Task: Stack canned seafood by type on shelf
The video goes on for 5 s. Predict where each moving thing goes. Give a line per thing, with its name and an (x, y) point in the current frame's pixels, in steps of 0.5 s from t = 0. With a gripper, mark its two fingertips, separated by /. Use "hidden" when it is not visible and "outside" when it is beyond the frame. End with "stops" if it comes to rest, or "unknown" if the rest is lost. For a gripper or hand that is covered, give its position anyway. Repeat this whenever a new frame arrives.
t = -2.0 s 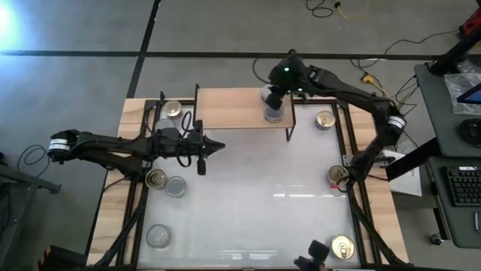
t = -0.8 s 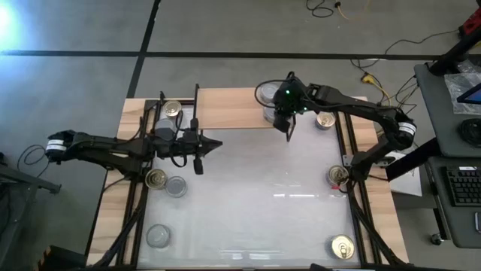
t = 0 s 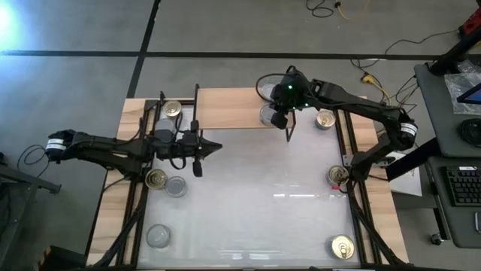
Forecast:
silver can: (176, 187) (176, 187) (176, 187) (176, 187) (176, 187) hidden hidden hidden (207, 197) (211, 198) (215, 198)
robot's left gripper: (223, 146)/(223, 146) (219, 147)/(219, 147) (211, 149)/(211, 149) (203, 176)/(203, 176) (184, 182)/(184, 182) (175, 180)/(175, 180) (178, 188)/(178, 188) (213, 195)/(213, 195) (186, 193)/(186, 193) (207, 208)/(207, 208) (200, 208)/(200, 208)
robot's right gripper: (269, 107)/(270, 106) (271, 114)/(271, 113) (272, 111)/(273, 110) (264, 105)/(264, 104) (259, 141)/(259, 140) (264, 168)/(264, 167) (266, 185)/(266, 184) (257, 196)/(257, 195) (243, 212)/(243, 211) (245, 217)/(245, 214) (236, 216)/(239, 204)

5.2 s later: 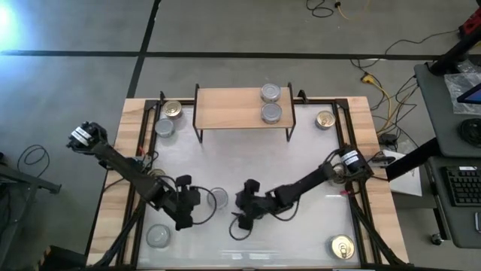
silver can: (217, 198) (216, 198) (216, 198) (216, 198) (218, 197) (226, 186) (252, 144) (271, 105) (272, 90) (271, 88) (273, 86)
robot's left gripper: (198, 203)/(198, 203) (204, 197)/(204, 197) (209, 197)/(209, 197) (210, 197)/(210, 197) (211, 197)/(211, 197) (213, 195)/(213, 195) (226, 160)/(226, 160) (251, 116)/(251, 116) (263, 89)/(263, 89) (271, 80)/(271, 80) (274, 83)/(274, 83)
robot's right gripper: (232, 213)/(235, 196) (218, 210)/(222, 191) (215, 209)/(218, 190) (214, 209)/(218, 190) (214, 207)/(219, 189) (223, 202)/(225, 183) (254, 147)/(259, 128) (271, 113)/(277, 98) (270, 97)/(277, 83) stops

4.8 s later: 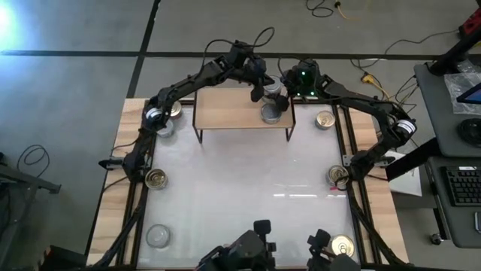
robot's left gripper: (274, 82)/(274, 82) (274, 84)/(274, 84) (276, 83)/(276, 83) (276, 84)/(276, 84) (276, 85)/(276, 85) (275, 88)/(275, 88) (273, 91)/(273, 91) (274, 91)/(274, 91) (274, 88)/(274, 88) (270, 90)/(270, 90) (247, 154)/(247, 154)
robot's right gripper: (268, 94)/(275, 81) (274, 93)/(278, 80) (272, 94)/(274, 80) (270, 96)/(272, 82) (270, 97)/(273, 83) (270, 97)/(273, 82) (272, 98)/(275, 84) (277, 97)/(279, 82) (282, 91)/(284, 74) (279, 105)/(282, 84) (270, 141)/(269, 119)

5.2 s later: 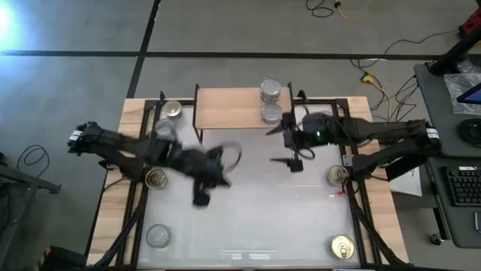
silver can: (159, 236) (159, 236) hidden hidden (221, 201) (228, 199) (232, 197) (232, 197) (232, 198) (235, 194) (240, 190)
robot's left gripper: (230, 187)/(230, 187) (189, 238)/(189, 238) (162, 242)/(162, 242) (151, 240)/(151, 240) (195, 215)/(195, 215) (210, 203)/(210, 203) (211, 200)/(211, 200) (220, 195)/(220, 195) (224, 192)/(224, 192) (233, 191)/(233, 191) (220, 179)/(220, 179)
robot's right gripper: (269, 158)/(266, 135) (268, 196)/(262, 173) (261, 222)/(256, 199) (259, 224)/(252, 201) (258, 222)/(252, 199) (260, 213)/(256, 191) (256, 204)/(255, 184) (242, 206)/(241, 187) (232, 209)/(230, 190) stops

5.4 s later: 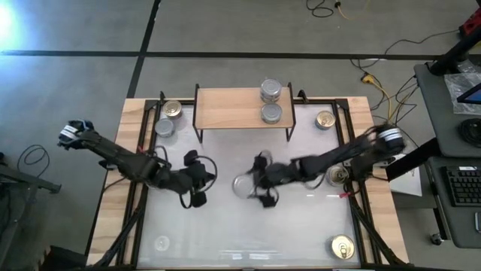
silver can: (243, 186) (269, 119) (271, 109) stops
robot's left gripper: (217, 176)/(217, 176) (238, 142)/(238, 142) (259, 116)/(259, 116) (273, 106)/(273, 106) (275, 109)/(275, 109) (273, 112)/(273, 112) (272, 112)/(272, 112) (273, 110)/(273, 110) (271, 107)/(271, 107) (255, 105)/(255, 105) (257, 111)/(257, 111)
robot's right gripper: (246, 194)/(243, 175) (268, 131)/(271, 113) (270, 118)/(274, 102) (271, 115)/(275, 101) (270, 118)/(274, 104) (271, 120)/(275, 104) (275, 122)/(279, 106) (279, 119)/(283, 102) (284, 115)/(289, 97) (289, 122)/(293, 105) (288, 126)/(292, 108)

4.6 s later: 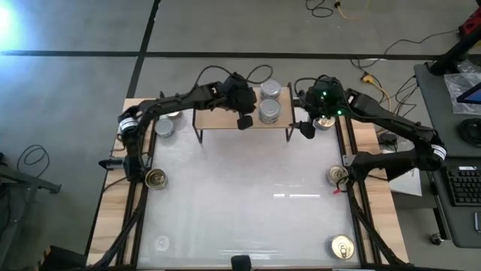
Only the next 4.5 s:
robot's left gripper: (255, 107)/(255, 107) (257, 111)/(257, 111) (258, 111)/(258, 111) (229, 119)/(229, 119) (178, 136)/(178, 136) (170, 137)/(170, 137) (165, 133)/(165, 133) (165, 132)/(165, 132) (166, 127)/(166, 127) (163, 126)/(163, 126)
robot's right gripper: (289, 124)/(293, 107) (288, 126)/(292, 108) (288, 126)/(292, 108) (288, 127)/(292, 109) (283, 142)/(285, 122) (281, 159)/(281, 138) (283, 181)/(281, 159) (284, 183)/(283, 161) stops

